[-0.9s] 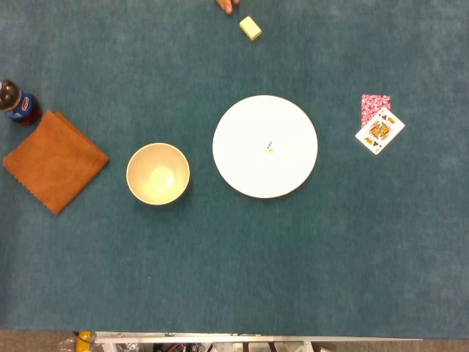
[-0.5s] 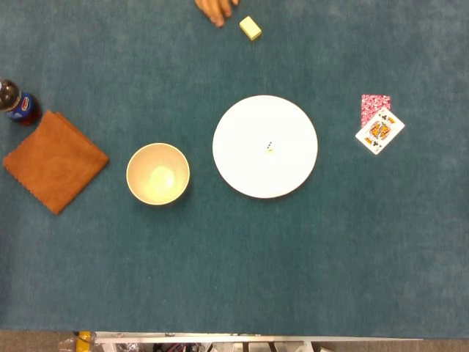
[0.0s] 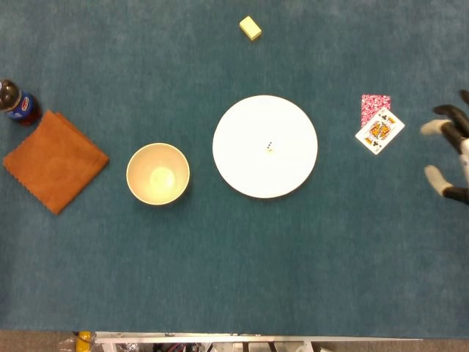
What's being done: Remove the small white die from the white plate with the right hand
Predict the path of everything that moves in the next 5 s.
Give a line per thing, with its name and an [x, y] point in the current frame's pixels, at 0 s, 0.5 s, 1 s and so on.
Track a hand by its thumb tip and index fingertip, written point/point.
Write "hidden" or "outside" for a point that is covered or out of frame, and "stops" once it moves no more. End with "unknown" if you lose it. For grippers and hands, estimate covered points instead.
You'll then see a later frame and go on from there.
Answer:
small white die: [270, 147] [270, 147] [270, 147] [270, 147] [270, 147] [270, 146] [271, 144] [295, 137] [295, 125] [219, 173] [193, 197]
right robot hand: [428, 169]/[422, 131] [350, 161]/[341, 131] [317, 156]/[310, 132] [289, 153]/[281, 133] [275, 153]/[267, 136] [273, 152]/[266, 139] [274, 149]/[268, 138] [297, 143]/[293, 131] [298, 131]/[294, 119] [305, 125]/[288, 73] [383, 126]/[370, 67]

